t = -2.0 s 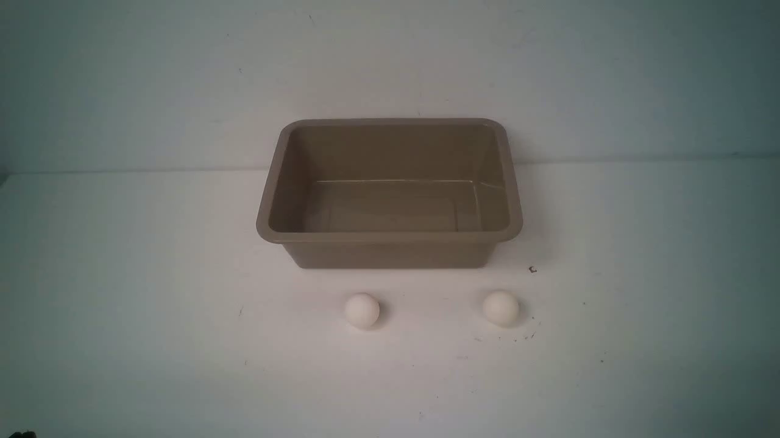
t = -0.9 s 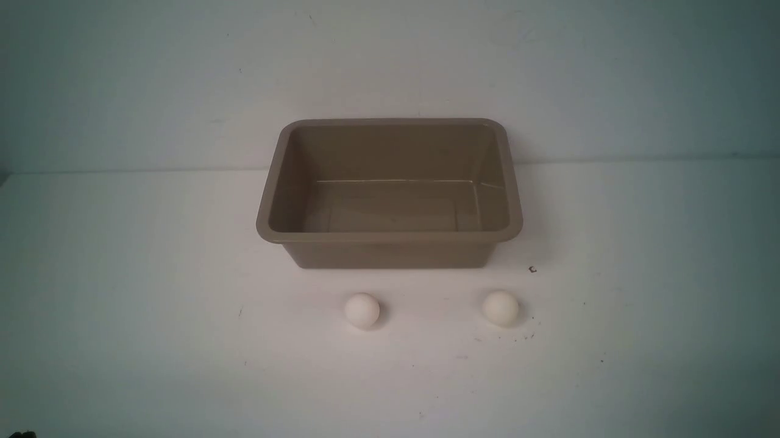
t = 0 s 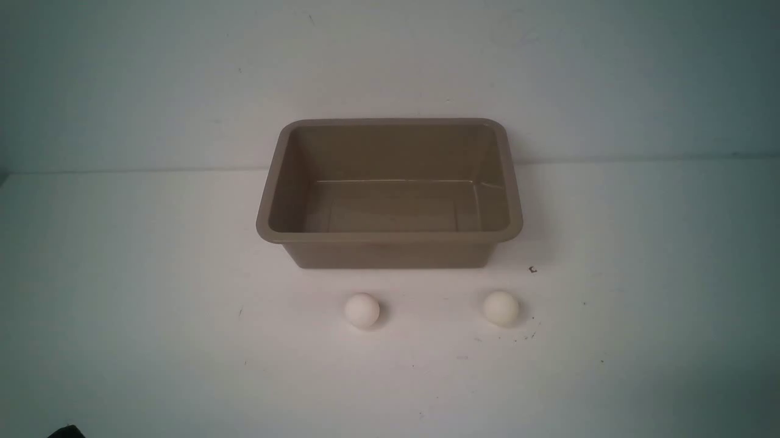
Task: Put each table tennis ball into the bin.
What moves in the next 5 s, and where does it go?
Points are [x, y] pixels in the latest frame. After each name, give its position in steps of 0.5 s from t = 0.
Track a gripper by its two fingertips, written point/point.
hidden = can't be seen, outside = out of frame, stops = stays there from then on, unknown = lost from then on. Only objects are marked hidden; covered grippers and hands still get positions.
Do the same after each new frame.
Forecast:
robot's left gripper: outside [90, 406]/[90, 406] [38, 369]/[38, 369] outside outside [89, 258]/[89, 258] [150, 337]/[150, 337] [159, 294]/[159, 294] [188, 314]/[188, 314] stops
robot's right gripper: outside outside outside outside outside outside [754, 312]/[754, 311] [554, 288]/[554, 287] [491, 264]/[511, 251] [492, 291]/[536, 266] [480, 306]/[521, 282]

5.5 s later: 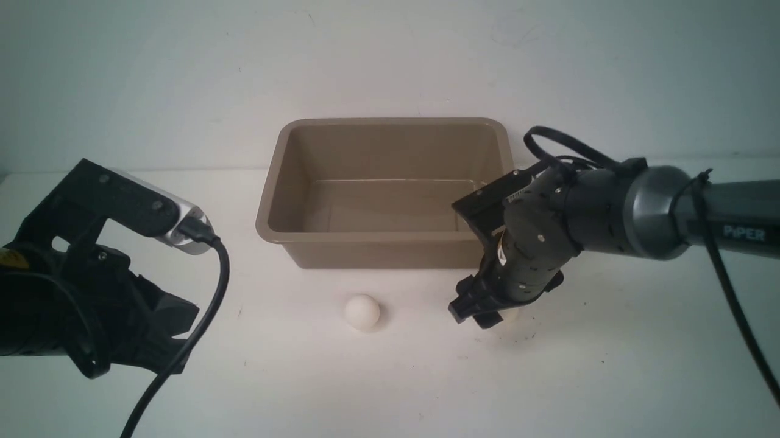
white table tennis ball: [501, 308] [507, 307] [505, 336] hidden hidden [448, 225] [425, 206] [395, 201] [366, 201] [351, 219] hidden
robot's left gripper: [187, 316]/[187, 316] [187, 316]/[187, 316] [187, 316]/[187, 316] [187, 310]/[187, 310] [187, 310]/[187, 310] [199, 309]/[201, 310] [260, 289]/[292, 303] [323, 277]/[359, 297] [329, 284]/[364, 302] [334, 304]/[367, 322] [344, 291]/[377, 308]
robot's right gripper: [484, 311]/[519, 290] [490, 309]/[517, 294] [455, 317]/[482, 299] [437, 193]/[465, 176] [442, 170]/[469, 158] [438, 191]/[469, 177] [441, 88]/[478, 71] [472, 29]/[515, 8] [465, 23]/[509, 5] stops

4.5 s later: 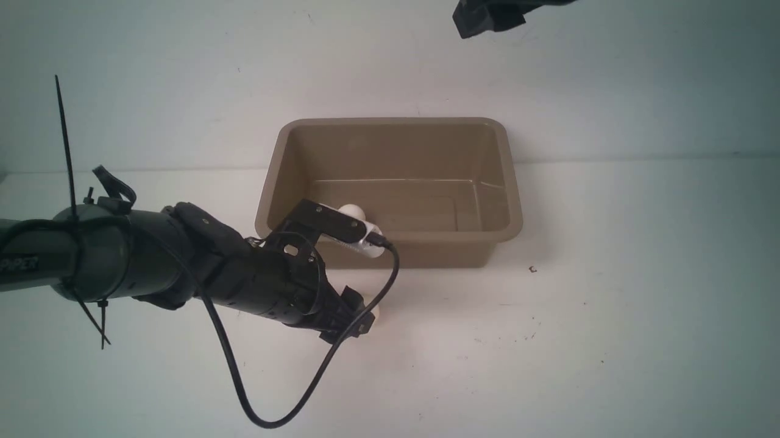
white table tennis ball: [351, 219] hidden [378, 226] [397, 227] [407, 227] [398, 227] [385, 227] [405, 207] [450, 179] [467, 179] [467, 179]
white table tennis ball: [362, 310] [362, 310] [363, 315] hidden hidden hidden hidden [336, 220] [321, 179] [329, 179] [342, 179]
robot's left gripper: [334, 304]/[367, 322] [344, 291]/[377, 308] [354, 290]/[386, 307] [366, 309]/[388, 320] [399, 345]/[417, 360] [366, 151]/[395, 162] [358, 176]/[383, 188] [346, 156]/[385, 177] outside [113, 133]/[113, 133] [67, 206]/[67, 206]
robot's right gripper: [464, 25]/[508, 7] [464, 25]/[508, 7] [464, 25]/[508, 7] [466, 26]/[509, 8] [480, 28]/[523, 7] [494, 42]/[538, 21] [490, 49]/[534, 28] [492, 48]/[535, 28] outside outside outside

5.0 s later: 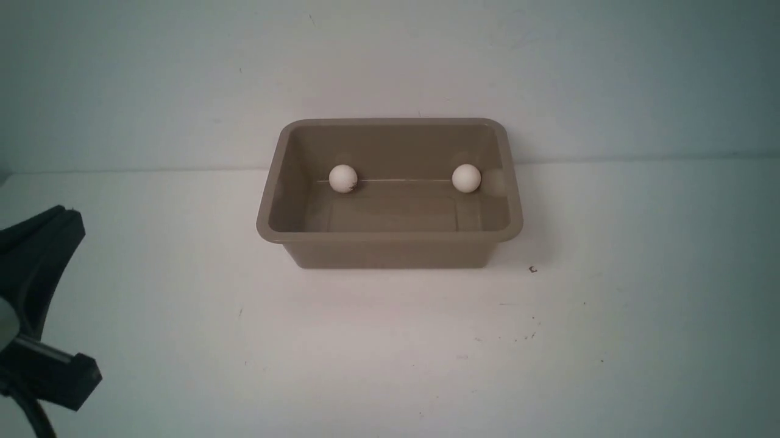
white table tennis ball: [342, 179] [370, 184] [390, 184] [404, 184] [411, 184] [419, 184] stops
robot's left gripper: [67, 206]/[67, 206] [55, 230]/[55, 230] outside outside outside [2, 405]/[2, 405] [6, 437]/[6, 437] outside stops

